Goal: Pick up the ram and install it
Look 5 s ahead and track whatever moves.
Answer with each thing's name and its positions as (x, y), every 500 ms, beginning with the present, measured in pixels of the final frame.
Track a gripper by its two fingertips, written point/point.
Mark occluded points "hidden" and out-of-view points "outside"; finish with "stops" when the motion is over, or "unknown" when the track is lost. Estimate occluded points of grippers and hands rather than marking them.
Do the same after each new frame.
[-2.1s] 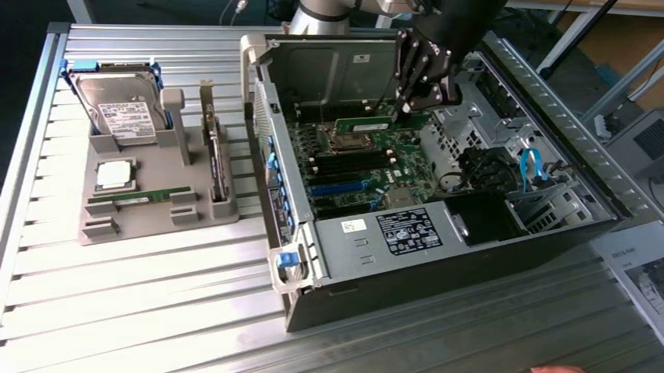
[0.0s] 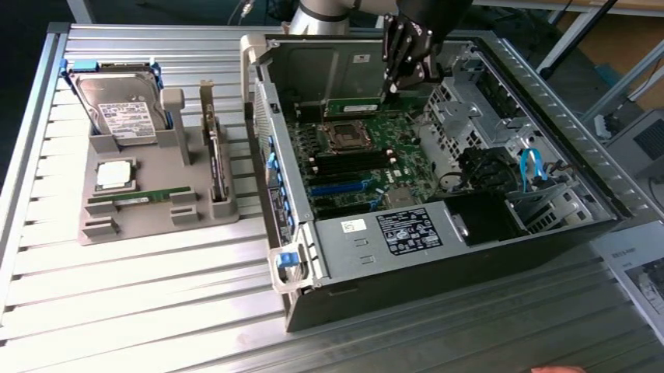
green RAM stick: (367, 106) (367, 106) (367, 106) (367, 106) (365, 111) (363, 116) (361, 122) (360, 127) (359, 132) (357, 136) (356, 139)
gripper: (367, 106)/(368, 107) (367, 106)/(368, 107) (367, 106)/(368, 107) (367, 108)/(367, 109) (365, 114)/(365, 115) (363, 119)/(364, 120) (361, 125)/(362, 126) (360, 130)/(360, 131) (358, 135)/(359, 136) (357, 139)/(357, 140) (356, 142)/(356, 143)

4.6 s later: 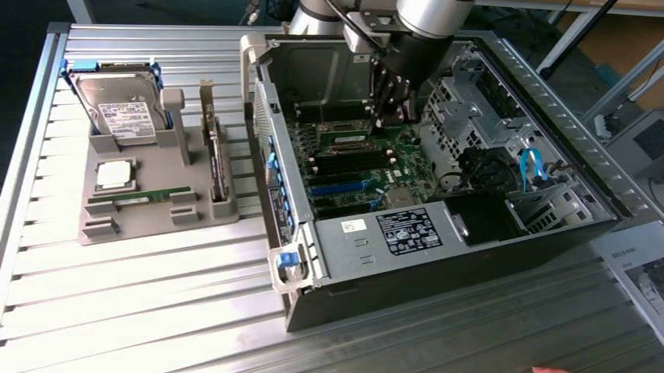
green RAM stick: (357, 137) (356, 140) (356, 142) (355, 144) (358, 143) (361, 144) (359, 147) (358, 149) (357, 152) stops
gripper: (357, 139)/(357, 140) (356, 143)/(356, 144) (355, 146)/(355, 147) (354, 147)/(355, 148) (361, 146)/(361, 147) (361, 147)/(361, 148) (360, 151)/(360, 152) (359, 154)/(359, 154) (358, 157)/(358, 158) stops

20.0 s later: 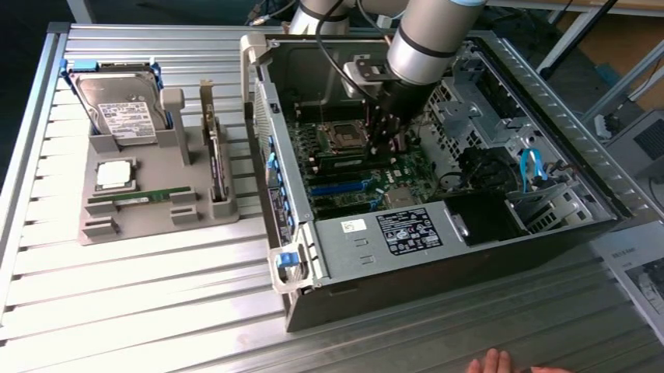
gripper: (355, 166)/(355, 167) (355, 167)/(355, 168) (355, 167)/(355, 168) (354, 165)/(356, 170) (354, 165)/(356, 170) (355, 162)/(357, 167) (356, 158)/(358, 163) (358, 153)/(360, 158) (361, 144)/(363, 148) (363, 138)/(365, 143) (365, 132)/(367, 136)

